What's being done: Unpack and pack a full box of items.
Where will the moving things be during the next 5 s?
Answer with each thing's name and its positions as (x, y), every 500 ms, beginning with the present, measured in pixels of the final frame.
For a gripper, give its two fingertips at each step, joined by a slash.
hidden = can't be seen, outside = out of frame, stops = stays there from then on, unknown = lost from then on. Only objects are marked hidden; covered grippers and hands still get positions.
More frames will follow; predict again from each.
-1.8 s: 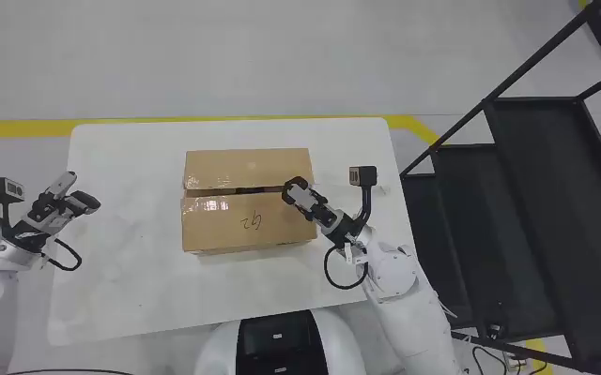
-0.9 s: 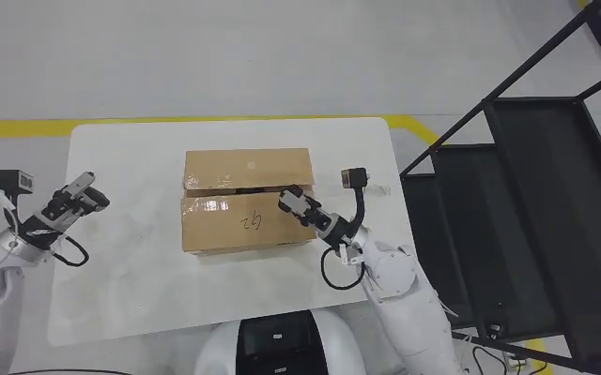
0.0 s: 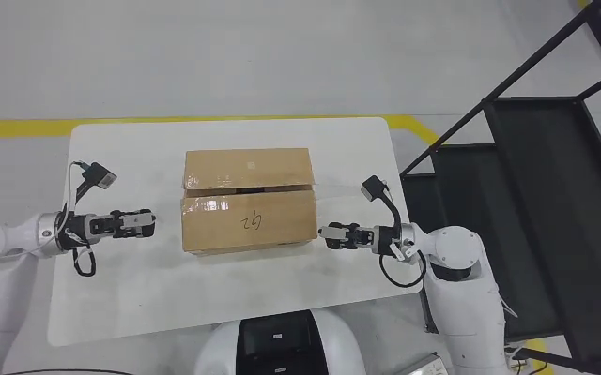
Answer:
brown cardboard box: (249, 201) (249, 201) (249, 203) (249, 207) (249, 214) (249, 212) (250, 209) (250, 206) stops
robot's left gripper: (159, 221)/(151, 218) (164, 203)/(161, 202) (173, 197)/(169, 195) (186, 201)/(175, 194) (195, 195)/(182, 181) (203, 168)/(185, 150) (217, 134)/(213, 118) (220, 126)/(224, 104) (217, 120)/(221, 98) (211, 113)/(227, 97) (210, 134)/(234, 122)
robot's right gripper: (321, 232)/(326, 235) (316, 212)/(327, 216) (301, 208)/(313, 209) (317, 252)/(309, 244) (310, 274)/(306, 264) (306, 286)/(307, 276) (311, 288)/(313, 278) (308, 297)/(312, 285) (298, 295)/(305, 284) (289, 293)/(305, 285) (282, 287)/(306, 277)

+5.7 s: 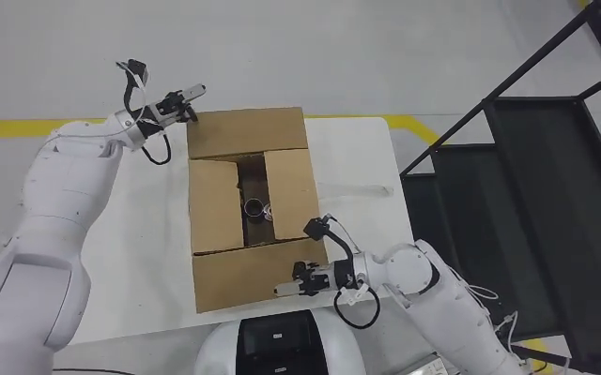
brown cardboard box: (254, 204) (254, 204) (254, 204) (252, 205) (245, 206) stops
robot's left gripper: (197, 109)/(203, 88) (195, 103)/(195, 81) (195, 103)/(195, 81) (195, 103)/(195, 81) (168, 86)/(157, 65) (135, 85)/(100, 70) (125, 94)/(91, 76) (165, 122)/(134, 112) (173, 165)/(170, 140) (168, 178)/(175, 147) (156, 134)/(158, 109)
robot's right gripper: (276, 292)/(296, 275) (233, 242)/(270, 240) (211, 220)/(257, 221) (204, 222)/(242, 232) (189, 213)/(215, 228) (126, 250)/(166, 248) (124, 260)/(172, 247) (203, 261)/(234, 255) (280, 234)/(291, 240) (291, 239)/(303, 246) (294, 242)/(306, 247)

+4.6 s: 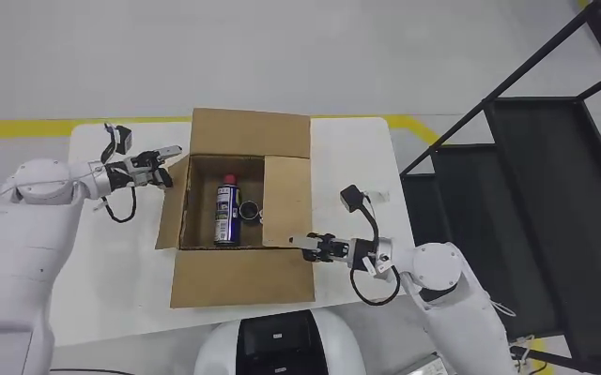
robot's left gripper: (171, 179)/(179, 148) (158, 122)/(160, 102) (247, 137)/(264, 137) (258, 165)/(286, 169) (271, 180)/(294, 175) (299, 173)/(315, 162) (332, 186)/(351, 174) (329, 191)/(353, 177) (274, 111)/(285, 94) (220, 106)/(217, 89) (192, 115)/(205, 98)
robot's right gripper: (292, 240)/(304, 247) (298, 242)/(308, 247) (311, 239)/(317, 246) (314, 237)/(319, 245) (307, 242)/(313, 249) (320, 251)/(320, 250) (353, 249)/(344, 249) (352, 235)/(345, 245) (346, 223)/(352, 238) (324, 223)/(339, 239) (318, 222)/(334, 230)

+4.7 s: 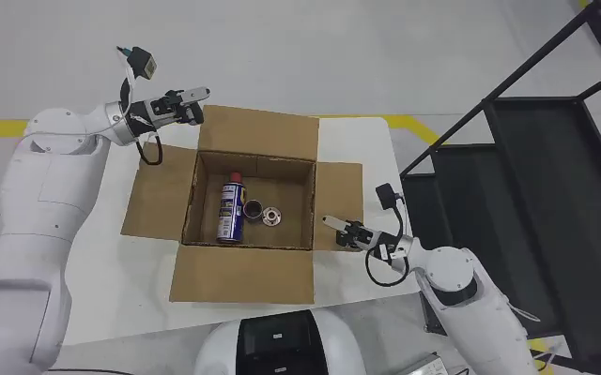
robot's left gripper: (206, 109)/(206, 91) (185, 115)/(198, 98) (152, 118)/(166, 100) (152, 128)/(169, 110) stops
robot's right gripper: (324, 219)/(339, 233) (293, 229)/(318, 228) (252, 229)/(302, 217) (247, 219)/(298, 208) (236, 218)/(288, 203) (205, 216)/(257, 197) (194, 217)/(247, 199) (194, 217)/(247, 199) (190, 217)/(242, 204) (191, 218)/(244, 209) (202, 216)/(254, 208)

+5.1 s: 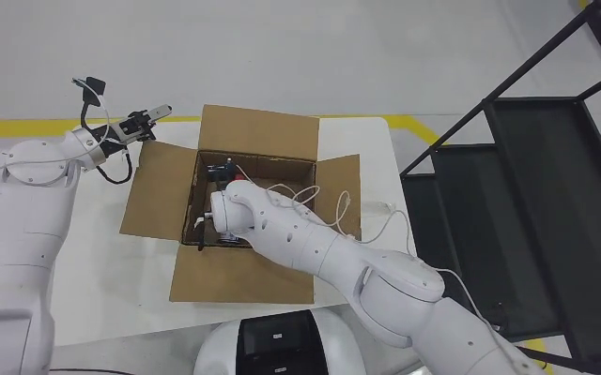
blue spray can with red cap: (234, 209) (232, 210) (231, 211) (222, 206) (219, 197) (230, 193) (241, 189) (274, 193) (290, 195) (306, 192) (406, 155)
robot's right gripper: (203, 217)/(254, 209) (203, 220)/(253, 212) (214, 216)/(240, 213) (204, 207)/(230, 204) (203, 197)/(230, 196) (215, 196)/(243, 196) (220, 186)/(249, 182) (260, 200)/(281, 191) (286, 203)/(301, 193) (286, 200)/(302, 189) (402, 150)/(406, 152)

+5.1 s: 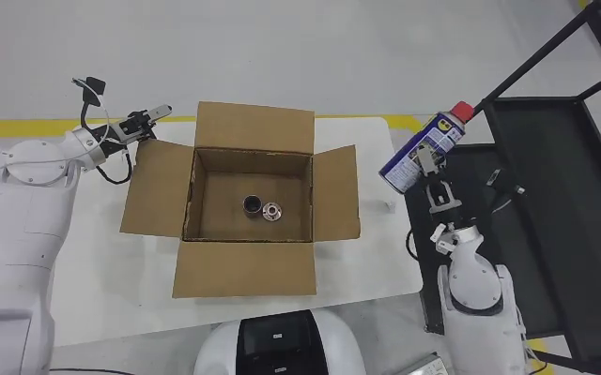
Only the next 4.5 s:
blue spray can with red cap: (425, 148) (433, 159) (426, 162) (414, 162) (404, 163) (400, 164) (405, 166) (411, 167) (417, 169) (409, 191)
robot's right gripper: (420, 147)/(423, 150) (418, 159)/(431, 163) (415, 160)/(429, 163) (402, 160)/(420, 162) (391, 163)/(412, 164) (388, 163)/(409, 164) (387, 163)/(409, 164) (386, 167)/(408, 167) (403, 169)/(425, 168) (395, 194)/(418, 189)

